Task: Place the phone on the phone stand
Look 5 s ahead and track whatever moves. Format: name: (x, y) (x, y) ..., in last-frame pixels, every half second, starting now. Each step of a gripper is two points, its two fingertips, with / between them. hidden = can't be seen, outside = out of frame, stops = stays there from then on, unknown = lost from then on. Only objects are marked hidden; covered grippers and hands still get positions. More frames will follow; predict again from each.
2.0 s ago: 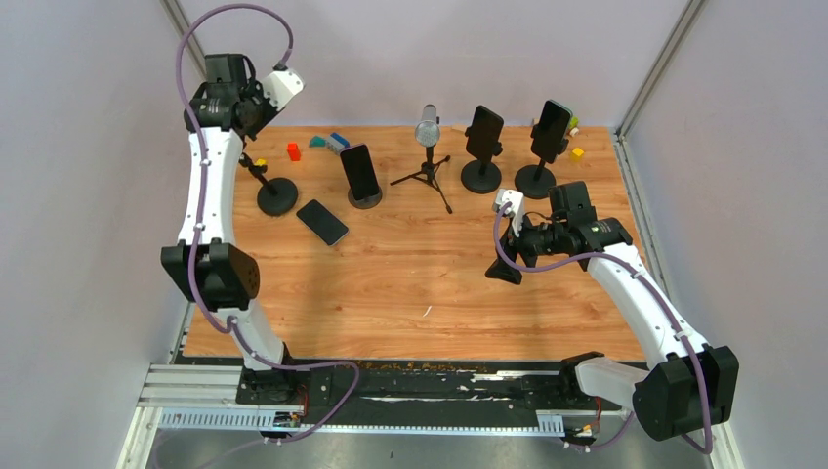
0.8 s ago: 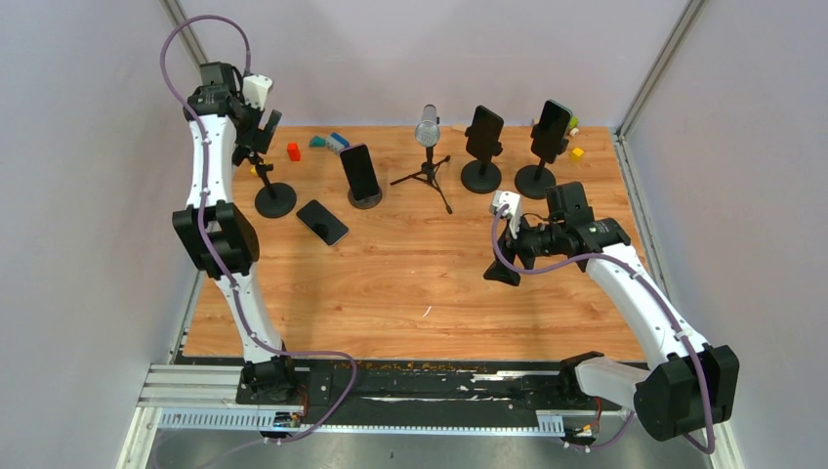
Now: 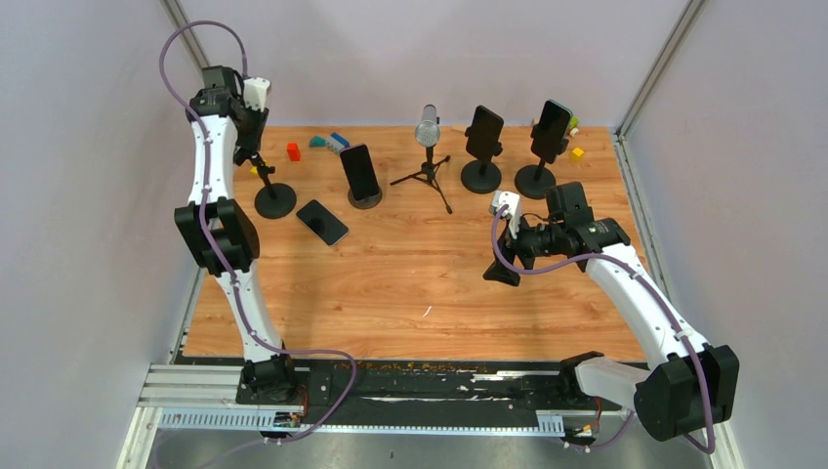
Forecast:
black phone stand with round base and clamp: (269, 188) (262, 167) (278, 181) (349, 250) (398, 274) (422, 284) stops
left gripper: (241, 163)/(255, 155) (229, 152)/(246, 144) (243, 169)/(263, 160) (319, 235)/(336, 227) (375, 257)/(392, 250) (408, 268)/(424, 262) (414, 266)/(432, 262) (408, 267)/(433, 259) (400, 274)/(436, 257) (388, 279)/(430, 255) (367, 279)/(406, 255)
right gripper: (484, 276)/(517, 285) (484, 276)/(517, 285) (484, 276)/(518, 285) (486, 276)/(519, 285) (489, 272)/(521, 282) (490, 271)/(523, 281) (492, 271)/(524, 281) (493, 271)/(525, 281) (492, 272)/(524, 282) (485, 275)/(517, 286) (461, 286)/(492, 297)

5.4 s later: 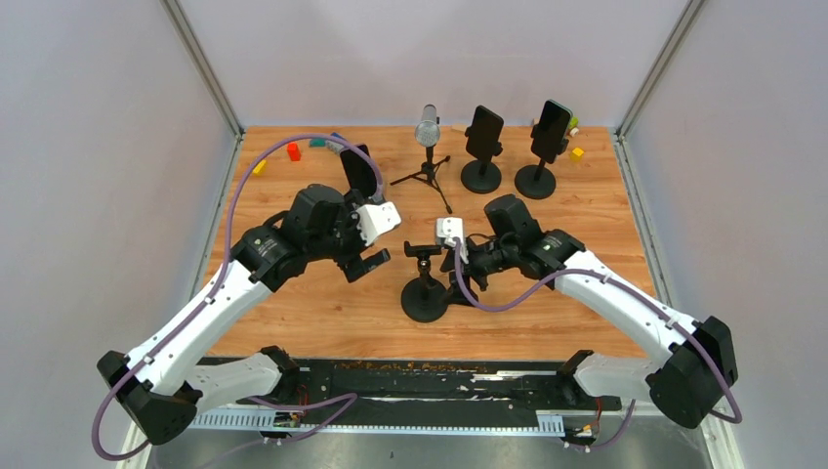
black phone stand with round base and clamp: (424, 285) (424, 284) (422, 281) (422, 280) (424, 280) (438, 271) (452, 263) stops
left gripper: (352, 280)/(388, 255) (343, 282)/(378, 253) (340, 287)/(374, 258) (339, 291)/(372, 262) (337, 295)/(370, 266) (336, 296)/(369, 268) (335, 296)/(369, 268) (334, 294)/(367, 265) (334, 292)/(366, 262) (332, 296)/(366, 267) (331, 288)/(364, 258)
right gripper: (444, 294)/(474, 304) (428, 285)/(456, 298) (424, 273)/(450, 287) (423, 270)/(449, 284) (425, 271)/(453, 286) (448, 248)/(476, 267) (466, 227)/(496, 250) (449, 232)/(477, 248) (433, 237)/(459, 246) (434, 239)/(461, 248) (437, 245)/(463, 254)

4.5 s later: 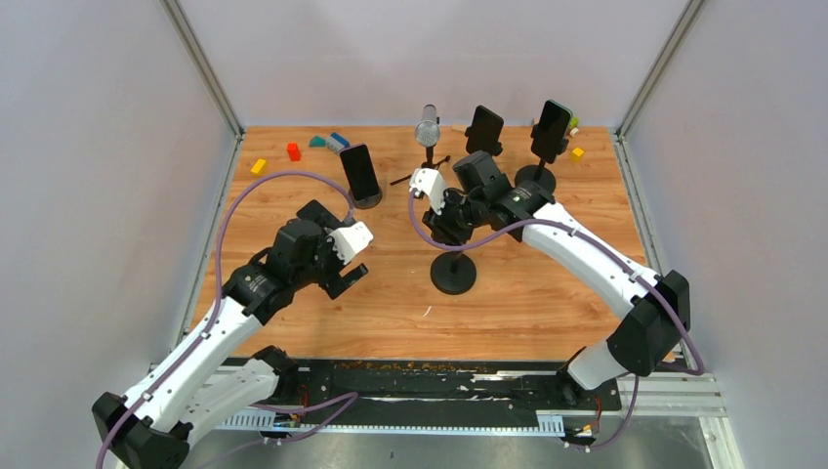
left gripper: (333, 297)/(366, 268) (331, 290)/(365, 259) (325, 267)/(352, 239) (319, 246)/(342, 224) (314, 238)/(343, 229) (307, 237)/(347, 224) (304, 233)/(347, 216) (300, 227)/(345, 210) (299, 224)/(345, 208) (302, 224)/(344, 211) (306, 226)/(344, 219)
right gripper: (433, 238)/(461, 247) (437, 245)/(463, 254) (437, 248)/(465, 258) (439, 253)/(467, 265) (452, 264)/(475, 284) stops

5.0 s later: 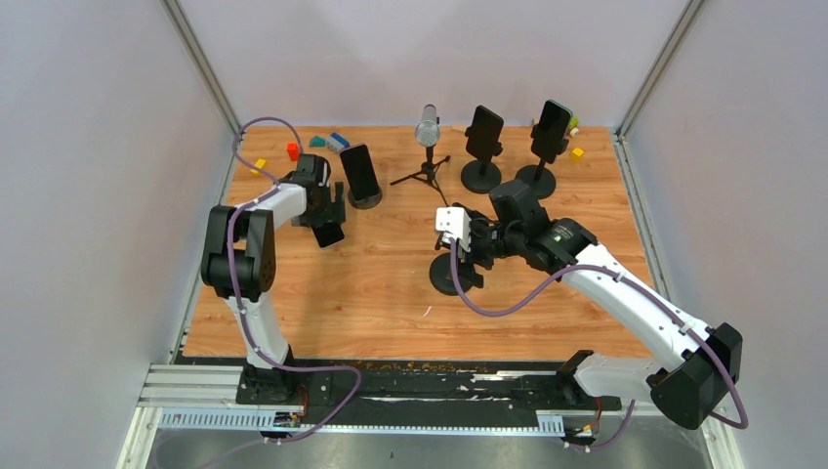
black smartphone: (326, 224) (325, 231) (363, 257) (367, 260) (366, 260) (367, 261) (367, 262) (367, 262) (363, 258) (364, 248) (367, 239)
left gripper: (305, 225)/(344, 218) (308, 229)/(340, 229) (361, 256)/(386, 253) (362, 262)/(388, 267) (360, 264)/(383, 275) (359, 263)/(381, 274) (361, 260)/(381, 272) (359, 259)/(378, 272) (352, 254)/(371, 268) (350, 250)/(369, 262) (352, 249)/(371, 258)
right gripper: (452, 271)/(476, 289) (452, 271)/(476, 289) (452, 271)/(476, 289) (453, 274)/(478, 291) (454, 275)/(479, 291) (454, 275)/(479, 291) (454, 274)/(479, 291) (450, 268)/(476, 287) (439, 249)/(468, 266) (426, 243)/(459, 256) (410, 236)/(448, 250)

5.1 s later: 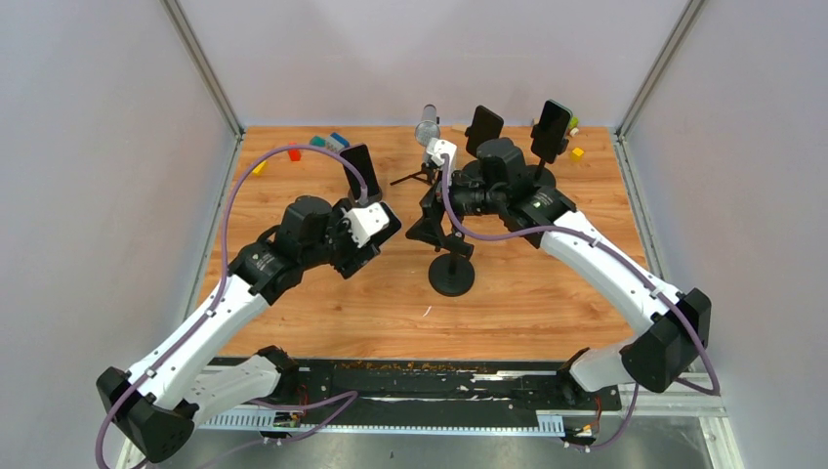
black smartphone: (367, 238) (379, 237) (391, 233) (394, 233) (399, 239) (415, 249) (429, 255) (437, 251) (444, 244) (451, 236) (456, 229)
left gripper: (352, 249)/(371, 258) (363, 245)/(381, 259) (373, 238)/(389, 258) (376, 240)/(392, 259) (380, 243)/(394, 261) (392, 250)/(399, 267) (410, 254)/(415, 274) (419, 252)/(426, 271) (427, 248)/(435, 265) (434, 243)/(444, 259) (440, 238)/(453, 253)
right gripper: (408, 234)/(446, 249) (402, 231)/(435, 243) (404, 220)/(425, 240) (404, 221)/(424, 238) (409, 224)/(425, 239) (426, 231)/(437, 250) (438, 239)/(449, 257) (445, 231)/(454, 254) (450, 219)/(457, 248) (456, 209)/(460, 242) (462, 210)/(456, 234)

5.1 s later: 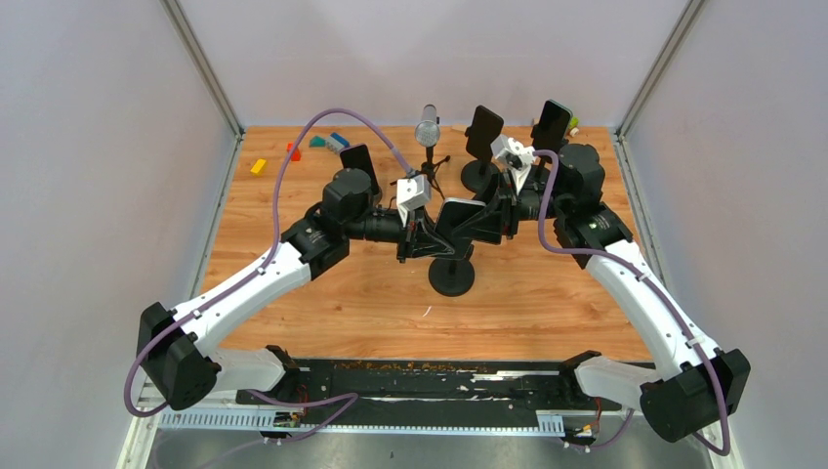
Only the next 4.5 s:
black smartphone: (457, 228) (456, 232) (455, 233) (456, 233) (456, 236) (454, 244) (450, 251) (450, 256) (453, 261) (460, 261)
left gripper: (441, 237)/(454, 253) (441, 240)/(453, 255) (441, 241)/(453, 257) (441, 238)/(454, 258) (435, 229)/(448, 266) (412, 254)/(429, 265) (407, 250)/(424, 263) (408, 245)/(425, 259) (414, 242)/(433, 258) (426, 240)/(439, 255)
right gripper: (463, 210)/(455, 233) (464, 212)/(454, 234) (464, 212)/(453, 234) (464, 213)/(452, 233) (464, 217)/(453, 233) (463, 226)/(451, 240) (458, 234)/(446, 248) (458, 239)/(446, 254) (461, 243)/(450, 260) (469, 242)/(459, 260)

